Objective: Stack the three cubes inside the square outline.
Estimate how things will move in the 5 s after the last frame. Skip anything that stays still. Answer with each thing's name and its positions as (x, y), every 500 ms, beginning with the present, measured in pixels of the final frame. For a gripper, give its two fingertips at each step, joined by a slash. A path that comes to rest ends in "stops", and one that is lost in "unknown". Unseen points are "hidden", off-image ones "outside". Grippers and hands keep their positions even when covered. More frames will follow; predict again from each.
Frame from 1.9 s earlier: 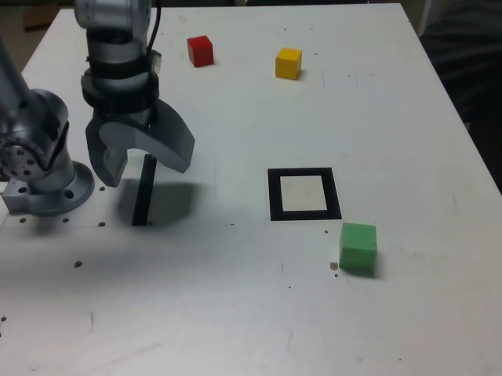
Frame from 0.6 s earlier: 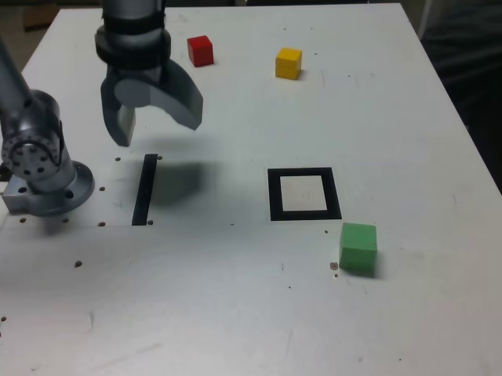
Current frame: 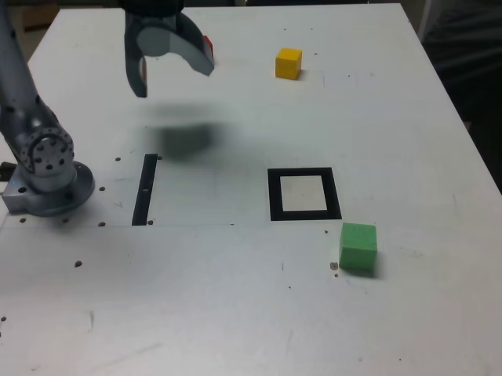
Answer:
red cube: (200, 51) (200, 51) (200, 51) (200, 51) (200, 51) (199, 52) (205, 53) (218, 61) (239, 97) (261, 128) (283, 159)
gripper: (209, 92)/(147, 91) (210, 63)/(154, 62) (215, 41)/(164, 41) (223, 57)/(178, 55) (196, 62)/(184, 61) (197, 63)/(185, 62) (204, 63)/(191, 62) (222, 72)/(207, 70) (243, 110)/(226, 108) (268, 141)/(250, 138) (290, 179)/(272, 176)

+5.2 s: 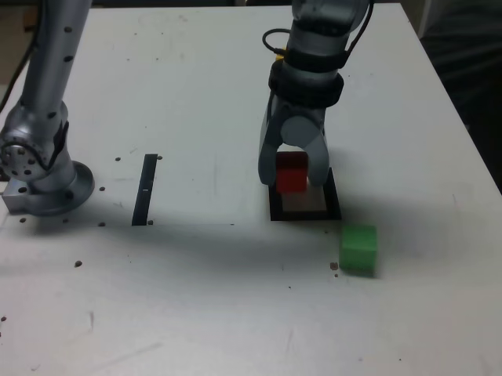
red cube: (292, 172) (299, 179) (302, 185) stops
gripper: (294, 184)/(276, 181) (313, 194)/(284, 189) (346, 201)/(281, 189) (330, 169)/(265, 159) (302, 107)/(242, 94) (294, 75)/(239, 59) (307, 71)/(258, 55) (294, 85)/(270, 77) (286, 79)/(274, 75) (286, 79)/(274, 74) (289, 69)/(275, 64)

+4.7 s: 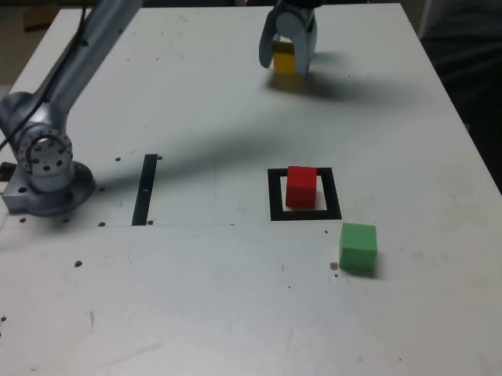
yellow cube: (286, 58) (283, 54) (285, 85) (287, 115) (297, 146) (302, 159) (305, 167) stops
gripper: (287, 74)/(275, 70) (286, 72)/(271, 68) (288, 94)/(271, 90) (290, 136)/(271, 132) (300, 167)/(281, 162) (302, 178)/(284, 173) (353, 194)/(284, 176) (349, 184)/(278, 169) (352, 165)/(279, 149) (378, 170)/(296, 154) (399, 224)/(316, 202)

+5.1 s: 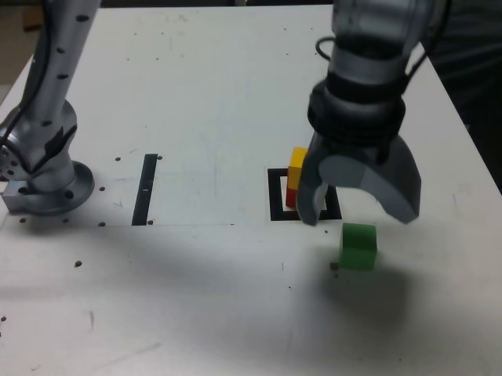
green cube: (358, 247) (358, 247) (358, 247) (350, 245) (332, 204) (314, 154) (293, 125) (301, 127) (308, 137) (308, 143) (307, 145)
gripper: (400, 233)/(317, 211) (393, 272)/(318, 248) (344, 270)/(324, 263) (344, 267)/(327, 261) (347, 244)/(329, 239) (318, 179)/(299, 174) (294, 150)/(276, 146) (303, 151)/(286, 147) (312, 161)/(295, 157) (354, 177)/(285, 160) (354, 173)/(281, 155)

